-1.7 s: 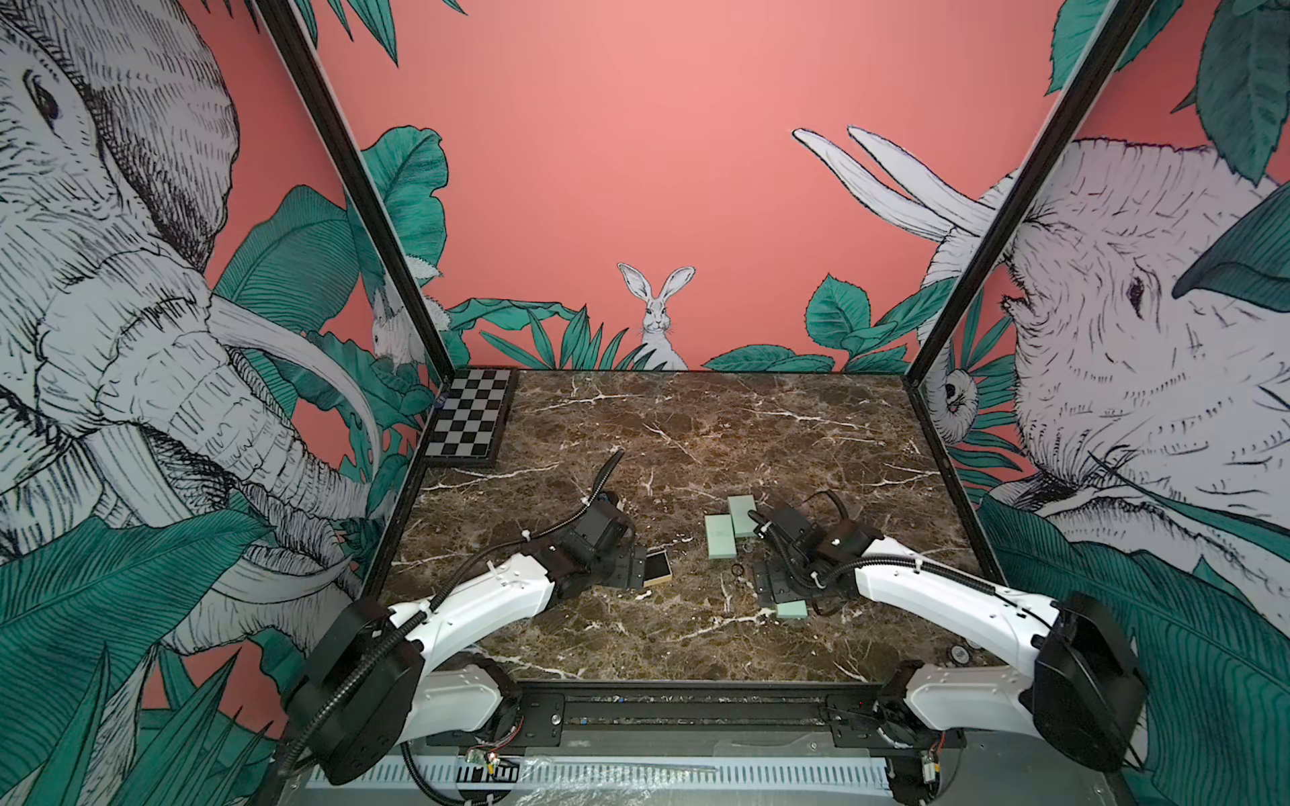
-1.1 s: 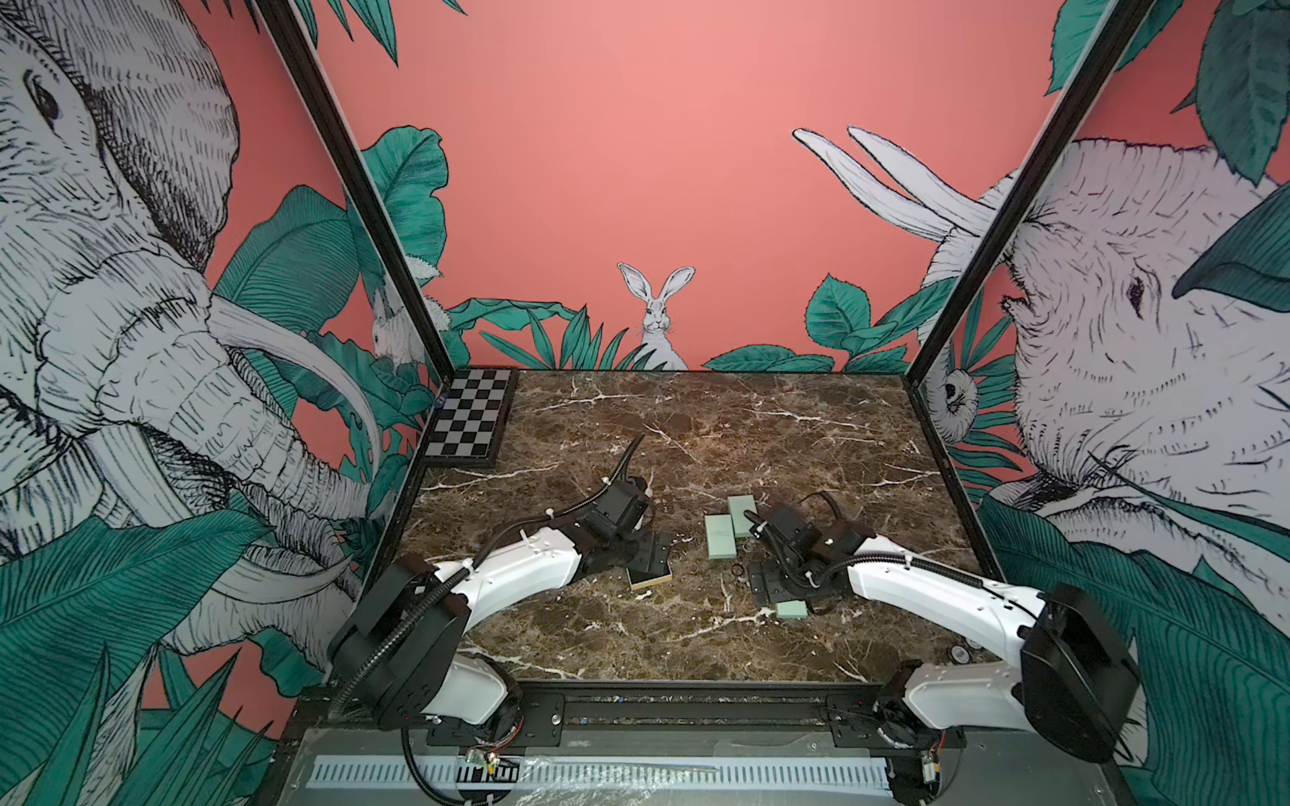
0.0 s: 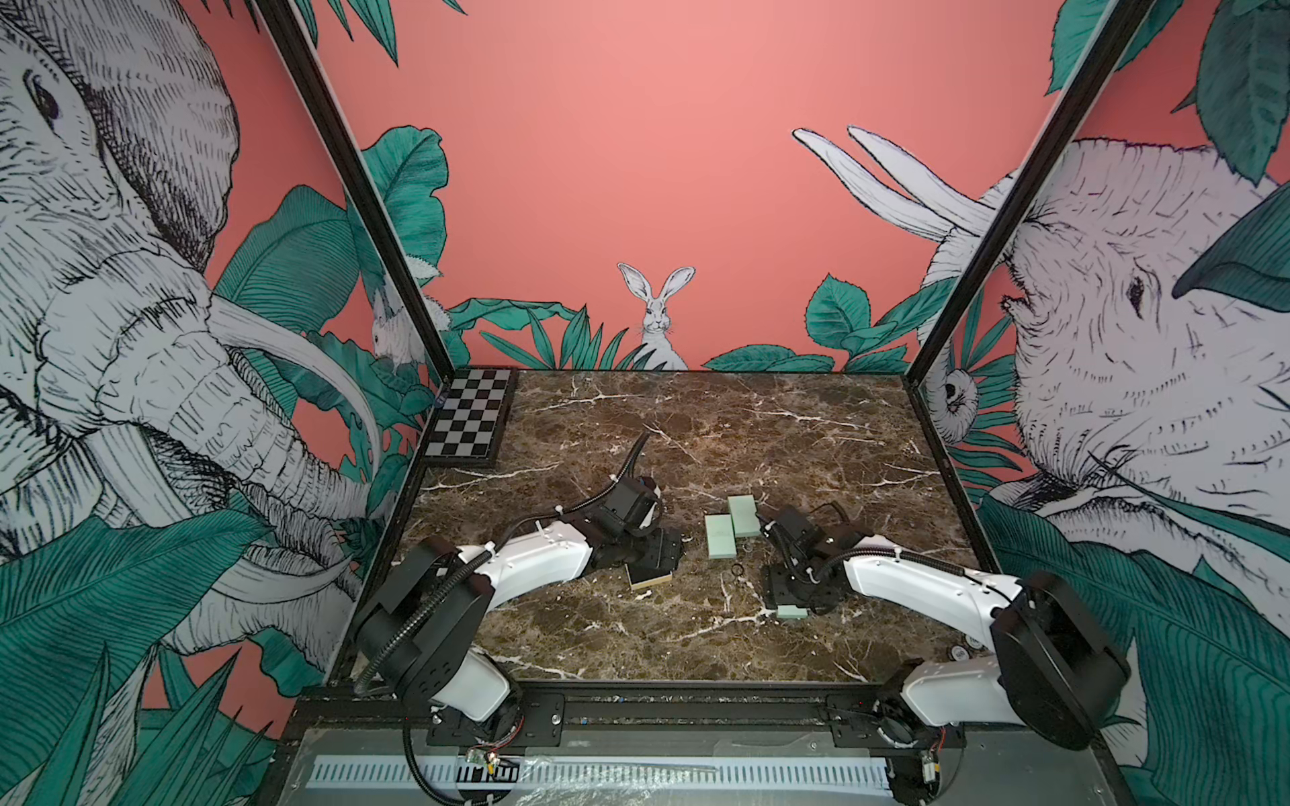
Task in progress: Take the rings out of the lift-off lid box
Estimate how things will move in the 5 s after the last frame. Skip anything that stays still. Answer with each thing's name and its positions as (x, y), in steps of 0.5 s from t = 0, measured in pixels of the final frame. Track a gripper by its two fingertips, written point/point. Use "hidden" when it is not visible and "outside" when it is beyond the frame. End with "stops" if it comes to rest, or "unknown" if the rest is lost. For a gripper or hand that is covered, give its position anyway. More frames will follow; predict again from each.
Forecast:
mint green box lid: (788, 594) (788, 594) (786, 594) (779, 590) (776, 588) (772, 586) (769, 584) (765, 584) (754, 586) (732, 589) (708, 580)
robot's left gripper: (640, 547)/(683, 552) (627, 560)/(671, 560) (627, 573)/(670, 567) (623, 546)/(669, 552) (630, 547)/(674, 555) (630, 564)/(673, 566) (623, 556)/(668, 558) (628, 556)/(672, 562) (631, 571)/(672, 572) (641, 571)/(682, 571) (643, 570)/(683, 569)
robot's right gripper: (768, 596)/(806, 598) (770, 600)/(801, 601) (767, 597)/(794, 599) (762, 592)/(786, 594) (760, 589)/(784, 591) (756, 588)/(780, 590) (752, 588)/(775, 589) (750, 589)/(773, 590) (742, 589)/(764, 590) (715, 592)/(736, 592) (691, 586)/(713, 585)

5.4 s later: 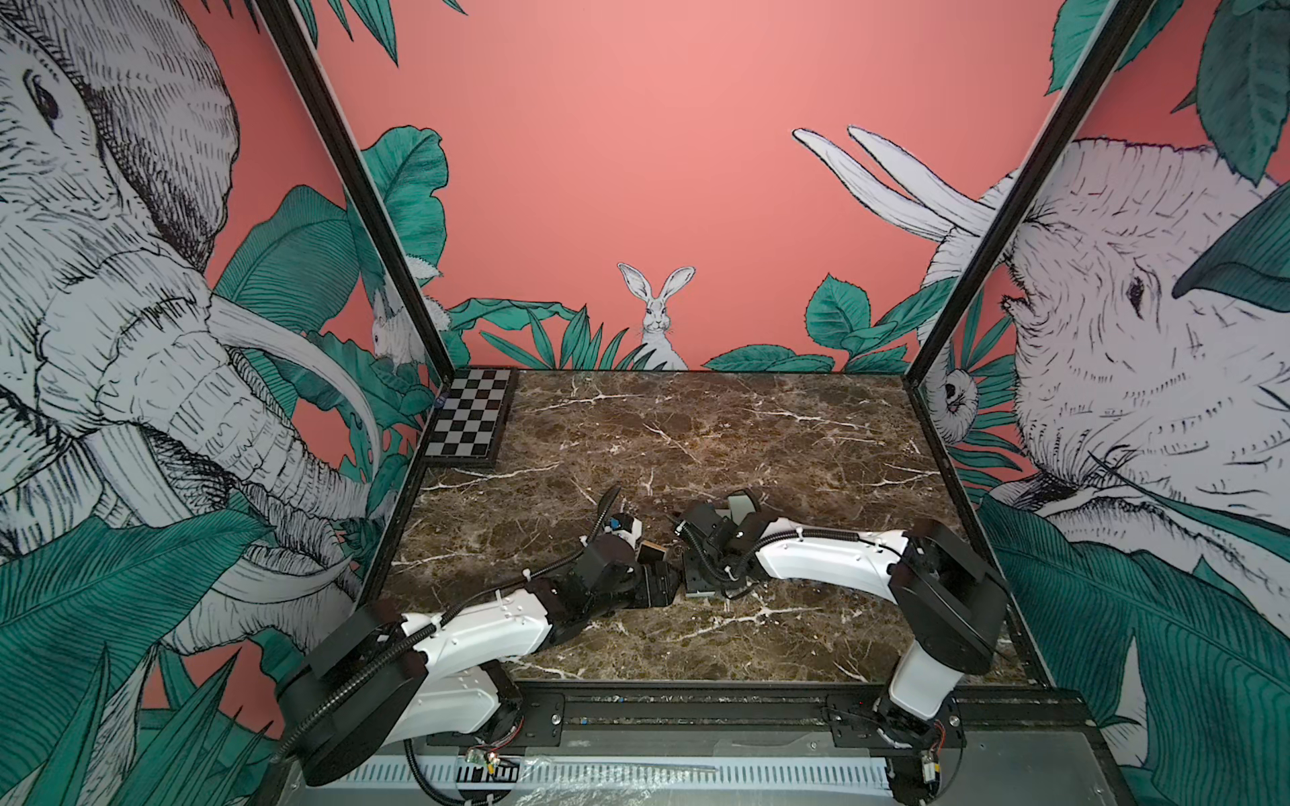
mint green box lid: (701, 574) hidden hidden (641, 566) stops
robot's left gripper: (643, 580)/(683, 577) (637, 565)/(678, 561) (577, 535)/(627, 529) (496, 545)/(554, 533) stops
robot's right gripper: (685, 581)/(707, 580) (676, 566)/(698, 566) (652, 555)/(675, 554) (634, 573)/(658, 574) (629, 575)/(652, 577) (629, 565)/(652, 568) (631, 565)/(654, 569) (627, 568)/(650, 573) (622, 567)/(651, 572) (623, 557)/(653, 561) (631, 567)/(635, 567)

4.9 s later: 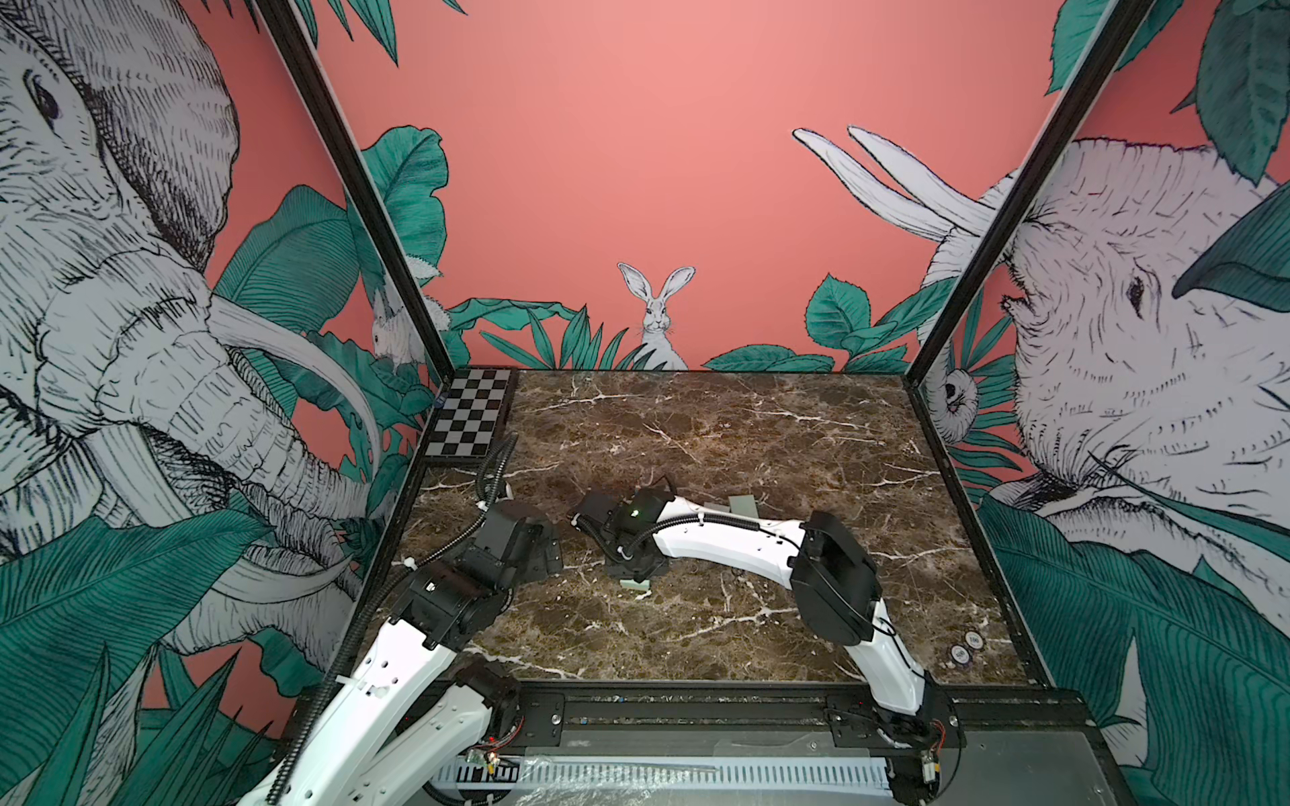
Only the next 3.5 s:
robot's left gripper: (491, 550)/(549, 537) (491, 550)/(549, 537) (503, 547)/(560, 538) (518, 527)/(574, 523) (505, 503)/(558, 504) (473, 505)/(523, 498) (499, 485)/(546, 485) (502, 479)/(549, 481)
robot's right gripper: (633, 568)/(637, 569) (634, 566)/(638, 566) (630, 533)/(664, 530) (766, 485)/(821, 475) (856, 484)/(909, 495) (858, 487)/(905, 499) (837, 476)/(883, 482) (828, 481)/(873, 483)

